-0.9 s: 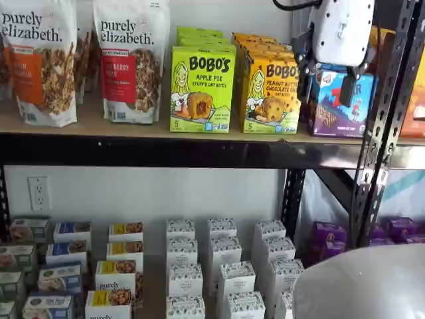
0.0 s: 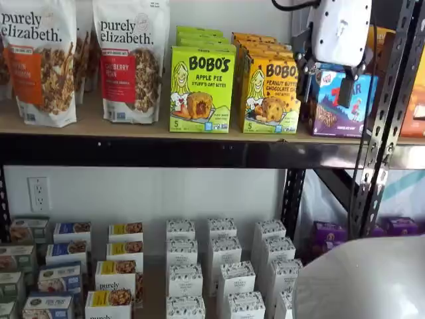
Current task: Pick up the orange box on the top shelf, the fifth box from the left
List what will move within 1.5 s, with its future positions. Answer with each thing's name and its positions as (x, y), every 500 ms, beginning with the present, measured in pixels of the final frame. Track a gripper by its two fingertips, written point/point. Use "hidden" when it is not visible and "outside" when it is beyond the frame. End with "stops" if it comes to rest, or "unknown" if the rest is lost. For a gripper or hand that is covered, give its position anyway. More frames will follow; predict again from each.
white gripper with black fingers: (301, 101)/(343, 107) (299, 102)/(338, 105) (293, 99)/(330, 102) (282, 90)/(317, 95)

